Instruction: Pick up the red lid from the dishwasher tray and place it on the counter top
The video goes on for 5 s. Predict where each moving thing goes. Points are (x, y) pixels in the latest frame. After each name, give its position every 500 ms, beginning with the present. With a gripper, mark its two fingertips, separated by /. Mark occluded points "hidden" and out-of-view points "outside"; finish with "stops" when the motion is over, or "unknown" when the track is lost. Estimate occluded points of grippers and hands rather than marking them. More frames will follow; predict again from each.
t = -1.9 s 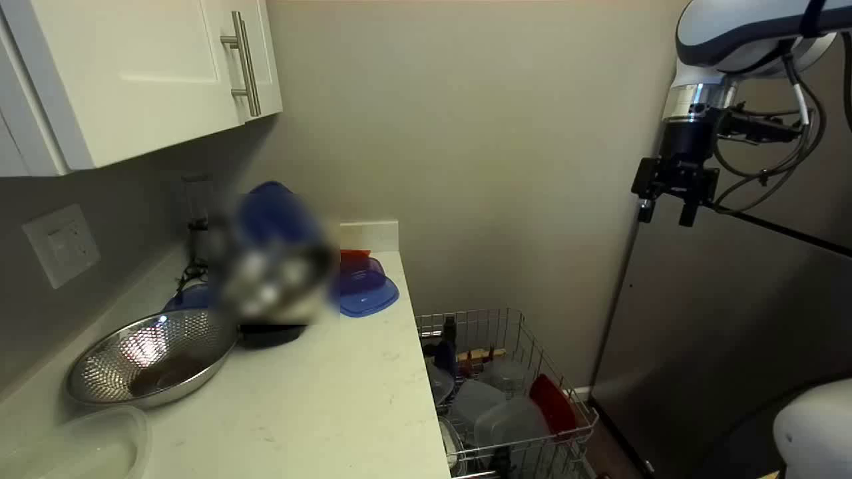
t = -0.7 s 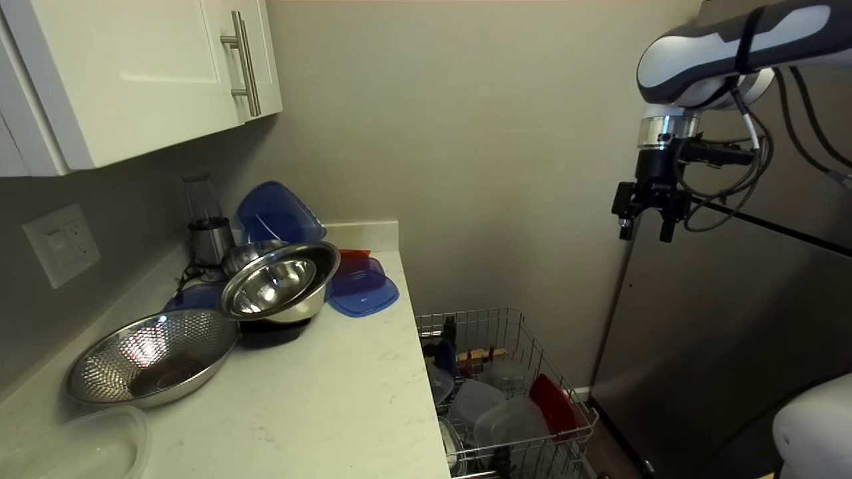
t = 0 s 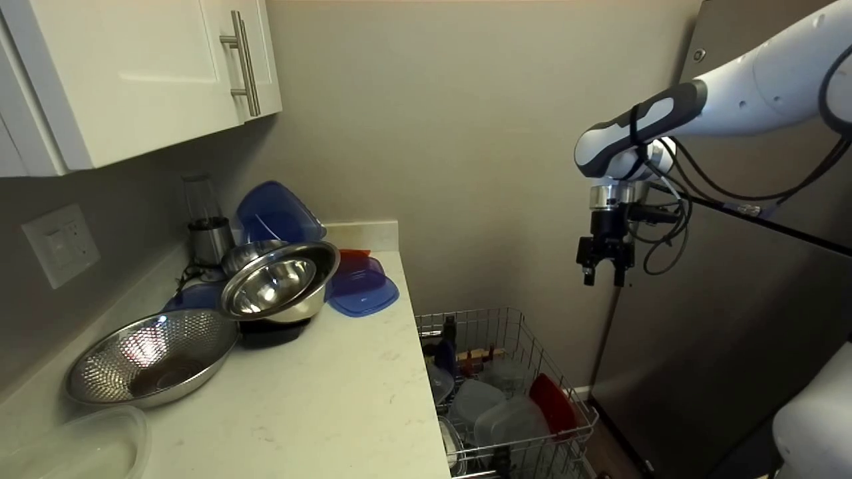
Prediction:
gripper: (619, 286)/(591, 286) (590, 308)/(564, 310) (574, 320)/(550, 325) (565, 344)/(542, 349) (568, 347)/(545, 350) (567, 347)/(544, 350) (562, 360)/(538, 364) (557, 379)/(532, 385) (560, 384)/(536, 390) (556, 386)/(544, 390) (554, 383)/(551, 384)

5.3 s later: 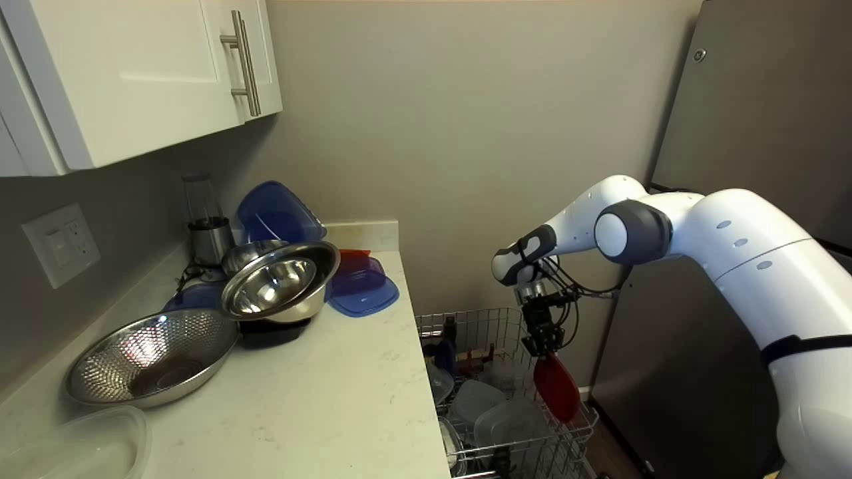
red plastic lid: (556, 389) (549, 370) (540, 348) (530, 350) (519, 355) (504, 344) (488, 320) (466, 300) (446, 297) (439, 287) (437, 276)
gripper: (556, 367)/(553, 368) (550, 348)/(546, 349) (540, 326)/(537, 326) (532, 323)/(530, 324) (530, 342)/(527, 342) (518, 335)/(515, 334) (504, 313)/(502, 312) (483, 295)/(481, 294) (461, 291)/(460, 291) (455, 285)/(454, 285) (454, 273)/(454, 273)

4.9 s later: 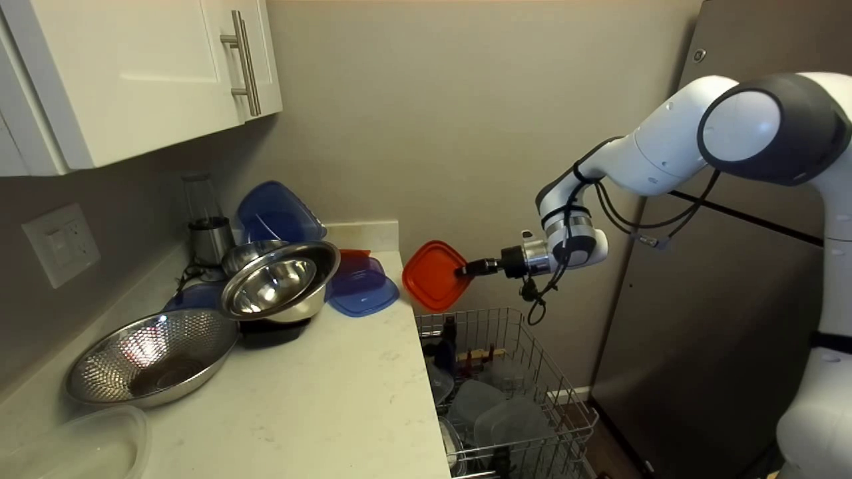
red plastic lid: (437, 275) (439, 277) (434, 282) (425, 282) (412, 280) (399, 280) (387, 281) (382, 282) (377, 283) (381, 291) (384, 294)
gripper: (454, 275)/(454, 274) (457, 277)/(457, 276) (449, 287)/(450, 286) (442, 283)/(443, 282) (427, 282)/(428, 281) (417, 283)/(418, 282) (399, 285)/(400, 284) (394, 286)/(395, 285) (394, 287)/(394, 285) (390, 280)/(389, 276) (389, 277)/(383, 273)

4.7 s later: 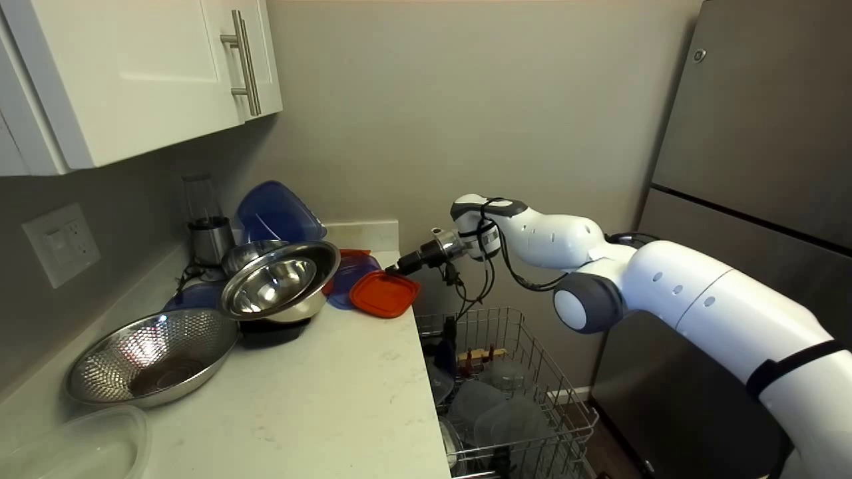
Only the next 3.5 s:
gripper: (389, 278)/(386, 273) (388, 277)/(381, 275) (389, 276)/(379, 276) (398, 277)/(385, 278) (407, 275)/(391, 278) (419, 273)/(400, 278) (442, 276)/(420, 282) (465, 293)/(440, 300)

